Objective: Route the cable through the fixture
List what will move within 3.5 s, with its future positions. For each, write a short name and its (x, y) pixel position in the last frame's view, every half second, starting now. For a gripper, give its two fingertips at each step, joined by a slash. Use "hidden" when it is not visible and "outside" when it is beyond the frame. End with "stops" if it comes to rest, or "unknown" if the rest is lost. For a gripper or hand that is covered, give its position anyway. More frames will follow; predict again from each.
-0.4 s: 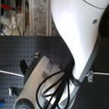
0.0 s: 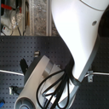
white cable: (54, 78) (54, 76) (54, 74) (54, 73) (54, 72) (54, 72) (54, 72) (54, 71)
robot gripper: (46, 77)/(45, 80) (43, 74)/(42, 77) (41, 71)/(39, 74) (38, 68)/(36, 71) (35, 68)/(34, 71) (33, 69)/(32, 71) (31, 66)/(30, 69) (28, 63)/(27, 65)

